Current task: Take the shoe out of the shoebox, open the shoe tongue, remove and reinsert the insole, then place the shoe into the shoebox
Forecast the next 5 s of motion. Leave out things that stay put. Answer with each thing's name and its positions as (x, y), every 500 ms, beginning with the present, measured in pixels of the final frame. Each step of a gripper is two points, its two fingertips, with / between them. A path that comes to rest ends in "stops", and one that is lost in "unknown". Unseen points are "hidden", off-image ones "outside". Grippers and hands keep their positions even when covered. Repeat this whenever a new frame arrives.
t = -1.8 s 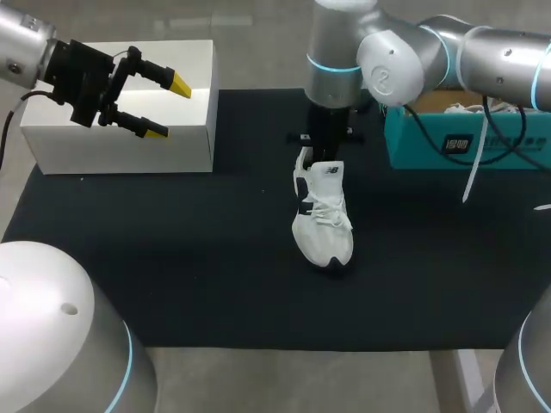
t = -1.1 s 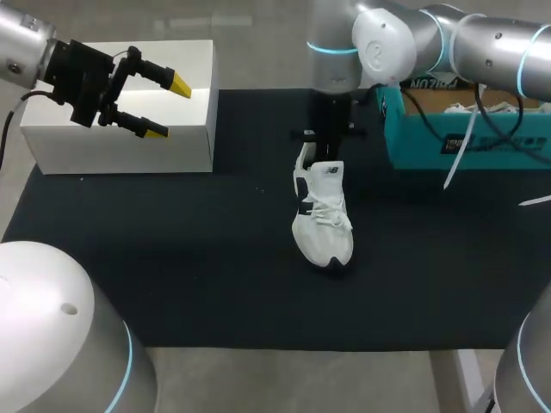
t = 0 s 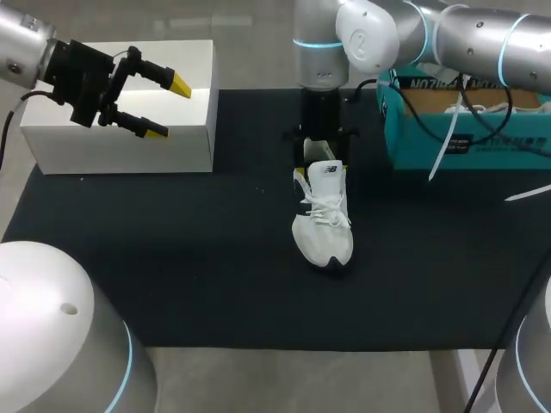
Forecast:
robot's right gripper: (304, 181)/(334, 180) (298, 182)/(338, 180) (297, 184)/(338, 182) (295, 188)/(337, 186) (297, 191)/(331, 189) (320, 192)/(322, 191) (333, 192)/(333, 192) (330, 193)/(330, 193) (328, 178)/(328, 178) (308, 169)/(308, 169) (306, 170)/(307, 170)

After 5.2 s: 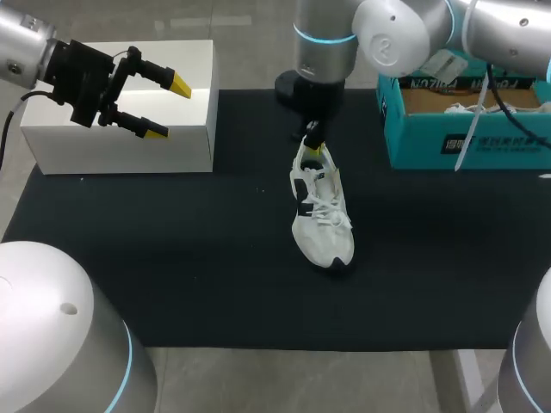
white sneaker: (322, 207) (322, 207) (322, 207) (323, 199) (324, 190) (325, 182) (329, 148) (331, 127) (348, 114) (392, 93) (430, 83)
robot's right gripper: (315, 156)/(315, 156) (320, 141)/(321, 134) (320, 145)/(315, 124) (319, 157)/(315, 139) (318, 159)/(317, 153) (317, 136)/(318, 132) (314, 96)/(314, 91) (314, 59)/(313, 54) (322, 63)/(321, 58) (378, 32)/(377, 27) (411, 28)/(411, 23)

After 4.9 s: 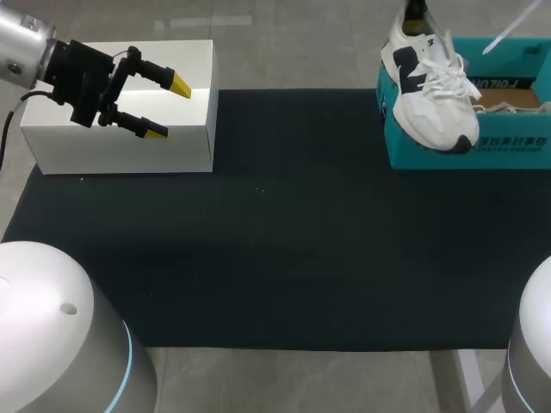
white sneaker: (430, 83) (431, 82) (482, 63) (496, 60) (497, 52) (525, 51) (534, 50) (515, 33) (493, 19) (477, 13) (476, 20)
robot's right gripper: (412, 28)/(412, 23) (411, 27)/(410, 22) (460, 8)/(459, 3) (502, 8)/(503, 3) (499, 4)/outside (533, 4)/outside (548, 7)/(549, 2) outside (547, 6)/outside (549, 6)/outside (543, 22)/(549, 22)

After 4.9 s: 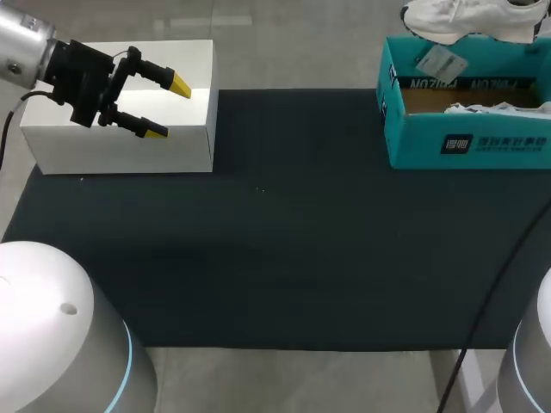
white sneaker: (475, 15) (479, 40) (478, 56) (476, 71) (474, 85) (474, 89) stops
robot's left gripper: (189, 97)/(169, 133) (189, 97)/(169, 133) (189, 97)/(169, 133) (189, 97)/(169, 133) (189, 97)/(169, 133) (189, 97)/(169, 133) (189, 97)/(169, 133) (189, 97)/(169, 133) (190, 95)/(170, 131) (212, 85)/(188, 130) (186, 88)/(172, 139)
robot's right gripper: (541, 16)/(548, 16) (541, 42)/(547, 42) (538, 58)/(544, 58) (539, 72)/(545, 73) (533, 85)/(539, 85) (531, 94)/(537, 94) (516, 83)/(546, 85) (507, 61)/(547, 63) (507, 58)/(548, 58) (514, 81)/outside (520, 96)/outside

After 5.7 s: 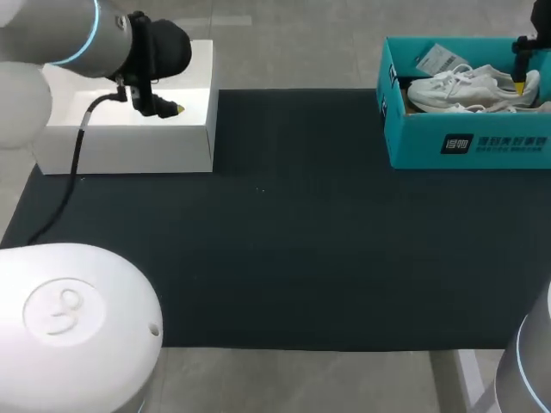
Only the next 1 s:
robot's left gripper: (172, 59)/(179, 108) (156, 46)/(180, 81) (127, 72)/(165, 92)
robot's right gripper: (520, 95)/outside (515, 98)/outside (527, 105)/outside

